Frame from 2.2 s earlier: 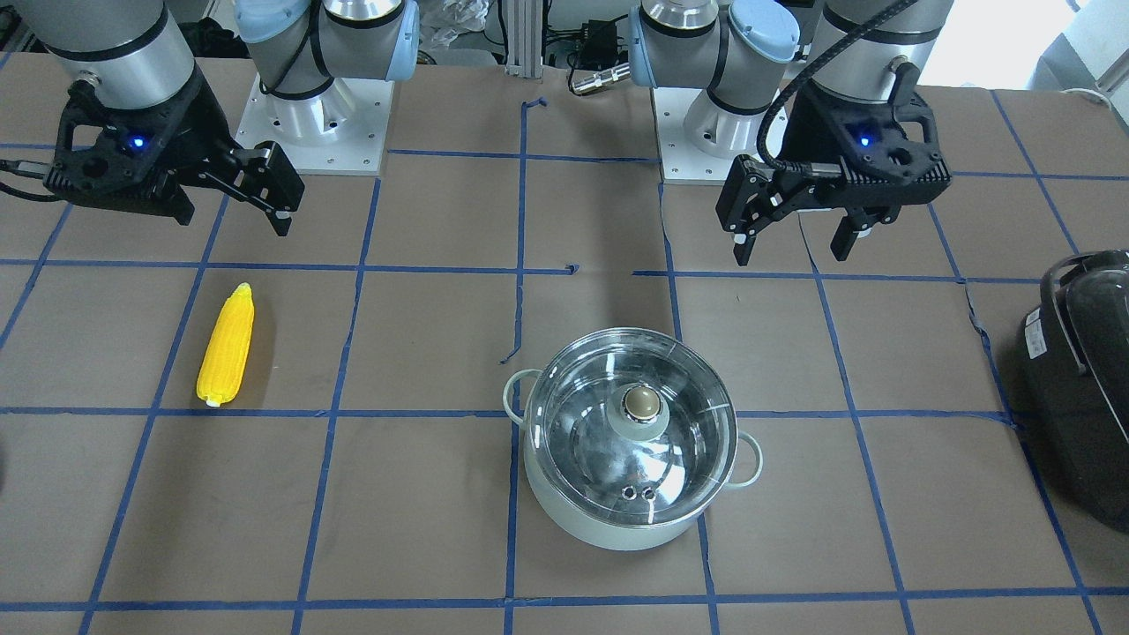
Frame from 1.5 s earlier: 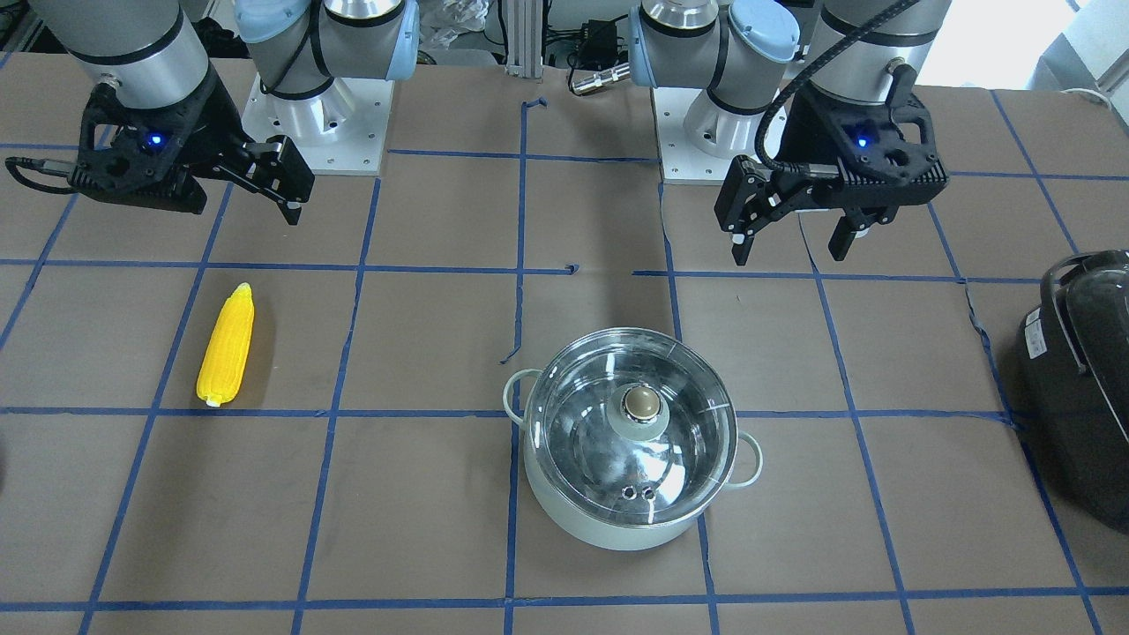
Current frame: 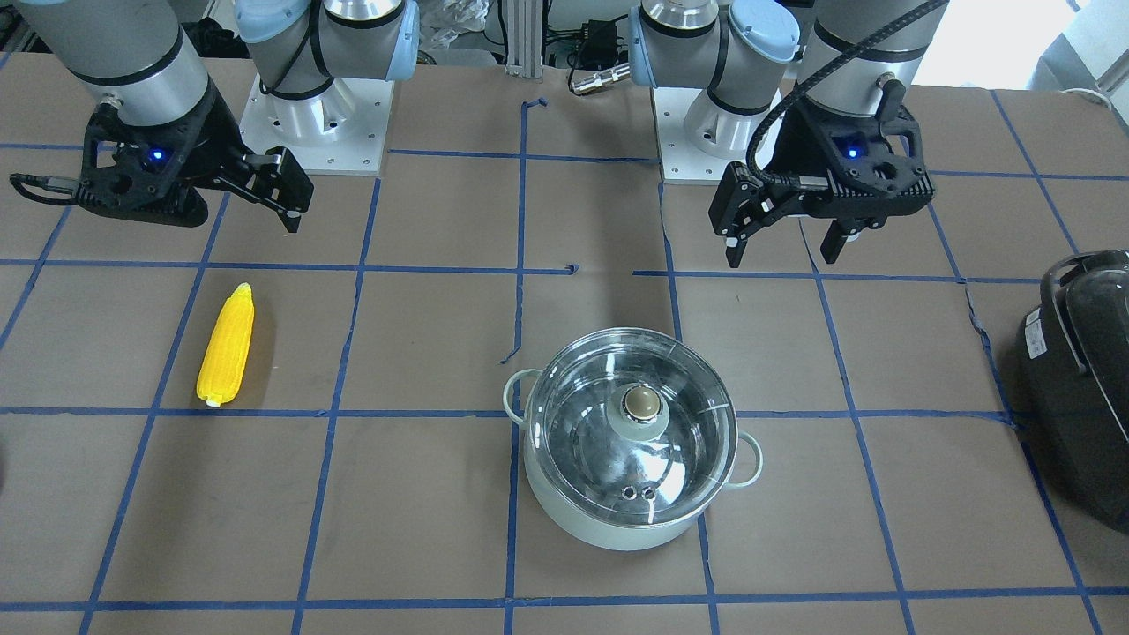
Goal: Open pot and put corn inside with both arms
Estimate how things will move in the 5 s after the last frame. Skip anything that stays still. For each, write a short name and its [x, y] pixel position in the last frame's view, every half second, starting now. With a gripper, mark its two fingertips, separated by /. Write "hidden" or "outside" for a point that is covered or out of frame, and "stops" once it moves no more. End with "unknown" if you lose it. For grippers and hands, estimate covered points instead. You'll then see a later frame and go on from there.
yellow corn cob: [226, 346] [226, 346] [226, 346] [226, 346] [226, 346] [226, 346] [220, 352] [212, 361] [255, 372] [431, 391] [579, 410]
glass pot lid with knob: [632, 425] [632, 425] [632, 425] [632, 425] [632, 425] [632, 425] [707, 403] [806, 374] [893, 363] [944, 400] [930, 442]
robot's left gripper: [819, 260]/[733, 263] [794, 289]/[712, 297] [721, 361]/[640, 369] [674, 411]/[598, 416] [676, 414]/[602, 419] [665, 416]/[619, 418] [679, 409]/[637, 411] [827, 363]/[782, 366] [954, 345]/[911, 348] [988, 394]/[950, 397] [964, 437]/[930, 440]
robot's right gripper: [294, 225]/[207, 215] [274, 250]/[189, 237] [236, 294]/[159, 284] [238, 327]/[167, 327] [256, 335]/[188, 342] [254, 350]/[188, 356] [255, 354]/[201, 358] [232, 365]/[200, 366] [256, 386]/[218, 382] [436, 405]/[405, 396] [588, 420]/[557, 415]

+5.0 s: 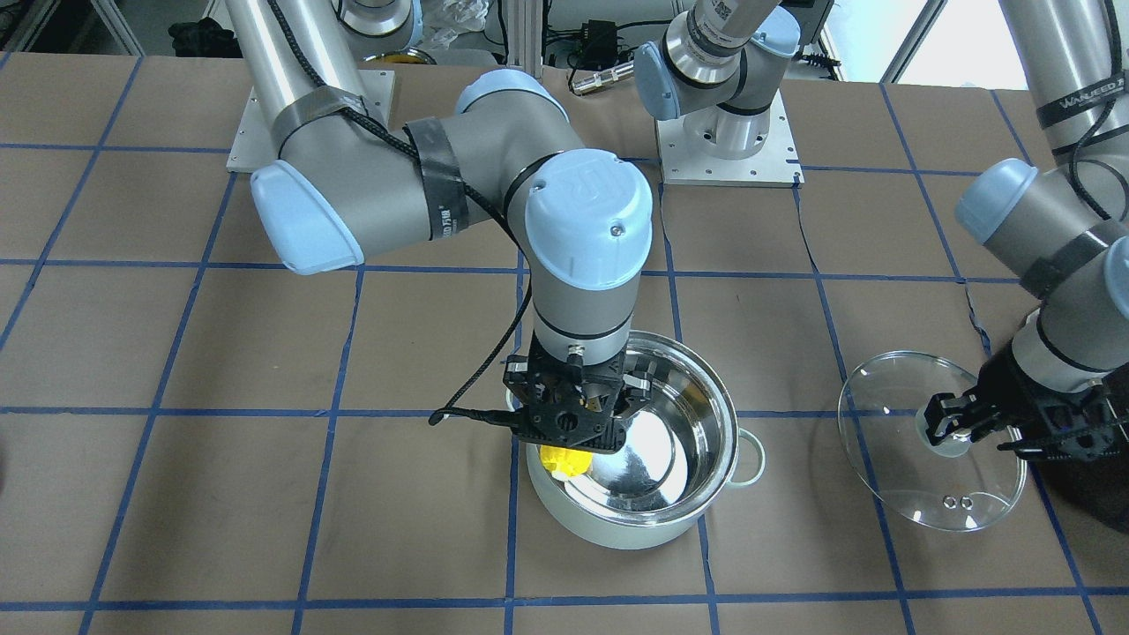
yellow corn cob: [575, 409] [625, 417] [634, 430] [629, 436] [620, 440] stops
glass pot lid with knob: [931, 441] [915, 452] [907, 456] [899, 458] [892, 460] [877, 463] stops
robot's left gripper: [965, 435]/[931, 438] [945, 449]/[912, 452] [937, 454]/[904, 454] [929, 458]/[896, 457] [909, 463]/[876, 463] [903, 464]/[869, 463] [904, 461]/[871, 461] [935, 455]/[871, 456] [914, 405]/[836, 408] [835, 299]/[746, 300] [820, 256]/[733, 255]
robot's right gripper: [583, 420]/[552, 415] [632, 424]/[603, 425] [641, 435]/[614, 439] [644, 437]/[612, 442] [664, 421]/[593, 431] [617, 397]/[536, 402] [440, 360]/[355, 347] [318, 284]/[235, 266] [289, 244]/[204, 222] [297, 236]/[210, 218] [305, 224]/[218, 210]

